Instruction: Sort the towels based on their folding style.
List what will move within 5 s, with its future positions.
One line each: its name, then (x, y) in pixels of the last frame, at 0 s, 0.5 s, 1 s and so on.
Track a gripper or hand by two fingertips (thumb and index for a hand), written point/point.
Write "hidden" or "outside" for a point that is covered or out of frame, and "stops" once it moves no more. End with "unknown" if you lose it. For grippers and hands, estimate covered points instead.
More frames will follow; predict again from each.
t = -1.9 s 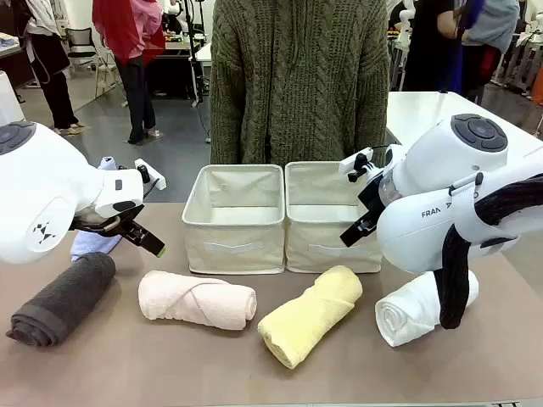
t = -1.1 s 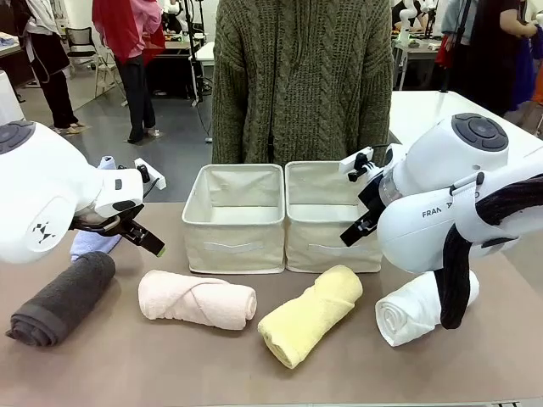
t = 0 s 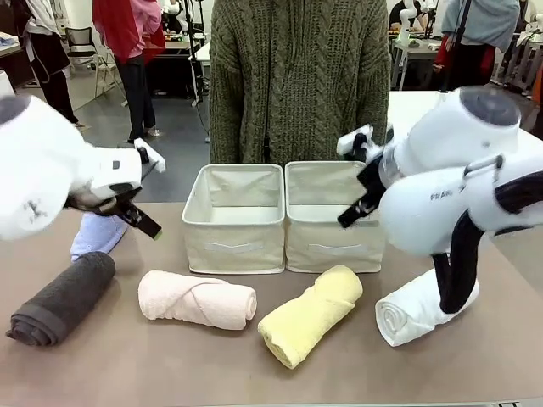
hand on the right: outside outside outside outside outside outside outside (262, 108)/(260, 125) (229, 182)/(224, 206) (187, 276)/(177, 306) (187, 278)/(181, 308)
robot's left gripper: (158, 235)/(131, 216) (128, 176)/(98, 150) (93, 158)/(61, 128) (100, 160)/(74, 134) (13, 96)/(37, 95) outside outside outside stops
robot's right gripper: (372, 204)/(342, 224) (400, 151)/(361, 176) (450, 129)/(400, 161) (437, 131)/(392, 159) (495, 51)/(492, 35) outside outside outside outside stops

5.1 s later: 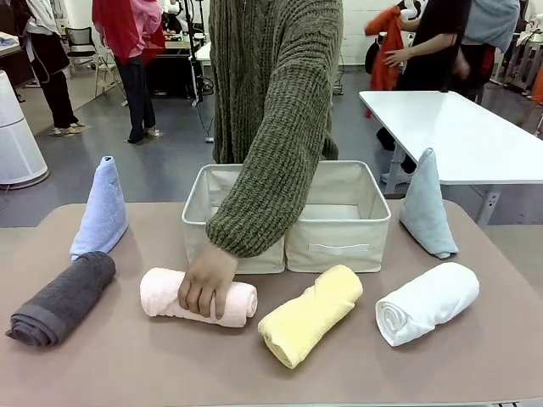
pink rolled towel: (198, 298) (195, 240) (262, 165) (318, 116) (329, 171) (327, 198) stops
blue triangle-folded towel: (102, 214) (102, 214) (102, 214) (102, 214) (102, 214) (102, 214) (102, 214) (101, 213) (100, 213) (80, 203) (31, 197)
hand on the left: outside outside outside (263, 159)/(258, 168) (294, 151)/(294, 161) (294, 152)/(296, 164) (294, 152)/(296, 164) (288, 152)/(290, 163) (272, 152)/(276, 160) (260, 151)/(264, 157) (240, 146)/(245, 155)
hand on the right: (187, 278)/(182, 307) (189, 219)/(183, 248) (264, 145)/(256, 172) (325, 97)/(318, 123) (335, 152)/(334, 181) (327, 180)/(326, 205) (323, 189)/(319, 210) (322, 192)/(318, 215) outside outside outside
robot's left gripper: outside (31, 137)/(10, 127) (77, 194)/(52, 183) (73, 187)/(48, 176) (101, 183)/(75, 171) (113, 182)/(86, 170) (110, 182)/(98, 178) (107, 182)/(103, 180) (107, 182)/(103, 180) (83, 155)/(79, 153) (18, 154)/(14, 151)

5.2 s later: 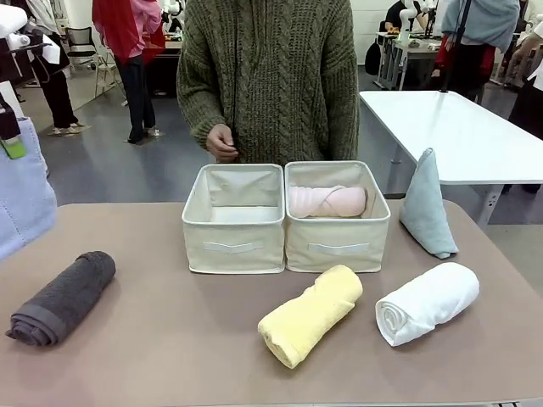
dark grey rolled towel: (63, 300) (63, 300) (63, 300) (63, 300) (63, 300) (83, 273) (132, 206) (181, 140) (255, 128) (328, 157) (331, 202)
blue triangle-folded towel: (12, 195) (39, 201) hidden hidden hidden hidden hidden hidden hidden (22, 180) (42, 174)
hand on the left: (232, 144)/(237, 153) (146, 148)/(137, 163) (89, 192)/(65, 213) (78, 258)/(36, 275) (83, 288)/(34, 295) (102, 270)/(58, 271) (144, 211)/(109, 212) (185, 152)/(159, 153) (251, 134)/(240, 145) (319, 147)/(322, 174) (336, 179)/(332, 207)
robot's left gripper: (20, 155)/(17, 151) (86, 149)/(84, 145) outside outside outside outside outside outside outside (36, 140)/(35, 137) (50, 137)/(50, 133)

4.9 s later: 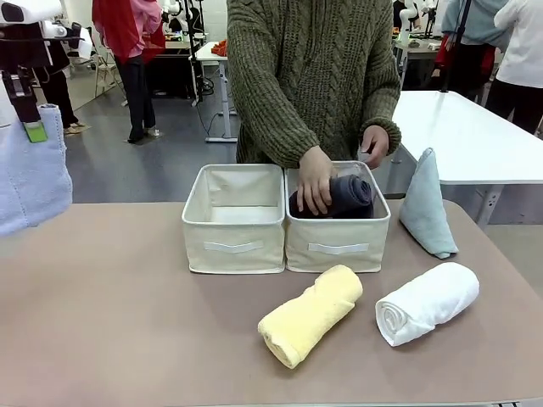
dark grey rolled towel: (332, 199) (330, 211) (329, 213) stops
blue triangle-folded towel: (23, 179) (116, 155) (185, 148) (202, 154) (219, 161) (237, 167) (247, 196) (248, 215) (245, 223) stops
hand on the left: (334, 176)/(329, 204) (343, 193)/(344, 215) (343, 199)/(341, 220) (336, 176)/(336, 193) (330, 152)/(331, 166) (323, 129)/(327, 139) (235, 165)/(230, 174) outside outside outside outside
hand on the right: (363, 150)/(367, 166) (360, 154)/(366, 168) (357, 159)/(364, 169) (361, 164)/(367, 174) (365, 170)/(371, 178) (369, 176)/(374, 183) outside outside outside outside outside
robot's left gripper: (41, 140)/(40, 136) (139, 116)/(139, 112) (206, 112)/(208, 109) (235, 115)/(236, 111) (234, 121)/(236, 118) (254, 138)/(256, 134) (263, 170)/(265, 167) (259, 194)/(261, 191) (256, 209)/(258, 206) (253, 215)/(256, 206) (251, 214)/(258, 196)

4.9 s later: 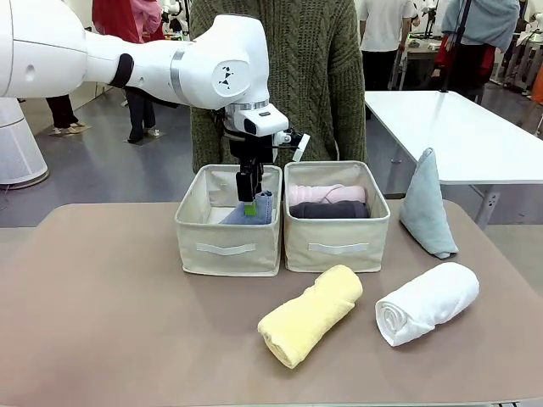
yellow rolled towel: (311, 315) (311, 315) (311, 315) (311, 315) (311, 315) (311, 315) (311, 315) (307, 311) (304, 290) (306, 225) (312, 125)
hand on the left: outside outside (258, 126)/(257, 138) (252, 114)/(249, 124) (262, 131)/(261, 143) (294, 227)/(302, 254) (312, 285)/(323, 319) (315, 291)/(323, 325) (309, 267)/(315, 298) (300, 201)/(303, 232) (298, 109)/(300, 146)
robot's left gripper: (252, 214)/(258, 198) (248, 206)/(256, 186) (117, 154)/(131, 133) (43, 188)/(52, 167) (44, 184)/(55, 163) (19, 171)/(37, 150) outside outside stops
robot's right gripper: outside outside outside outside outside outside outside outside outside outside (509, 109)/(477, 107)

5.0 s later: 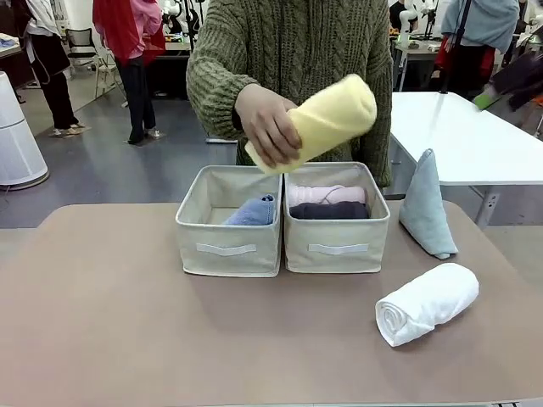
yellow rolled towel: (312, 125) (334, 162) (339, 198) (337, 209) (334, 221) (332, 230) stops
grey-green triangle-folded towel: (427, 209) (427, 209) (427, 209) (427, 209) (427, 209) (427, 209) (427, 209) (427, 209) (427, 209) (429, 197) (435, 155)
hand on the left: (298, 109)/(300, 146) (323, 148)/(330, 179) (332, 181)/(337, 209) (333, 191)/(335, 215) (335, 201)/(334, 222) (327, 207)/(324, 224) (284, 193)/(279, 209) (241, 180)/(235, 194) (206, 169)/(199, 181) outside outside
hand on the right: outside (368, 170)/(376, 183) (350, 158)/(361, 167) (350, 159)/(361, 167) (350, 160)/(361, 168) (350, 161)/(361, 168) outside outside outside outside (320, 128)/(320, 140)
robot's right gripper: (509, 109)/(477, 107) (499, 128)/(466, 128) (489, 128)/(457, 129) (491, 138)/(453, 145) (469, 147)/(431, 155) (458, 156)/(423, 162) (446, 167)/(413, 168) (440, 170)/(417, 171) (428, 170)/(422, 170) (428, 161)/(423, 161) (443, 91)/(436, 92)

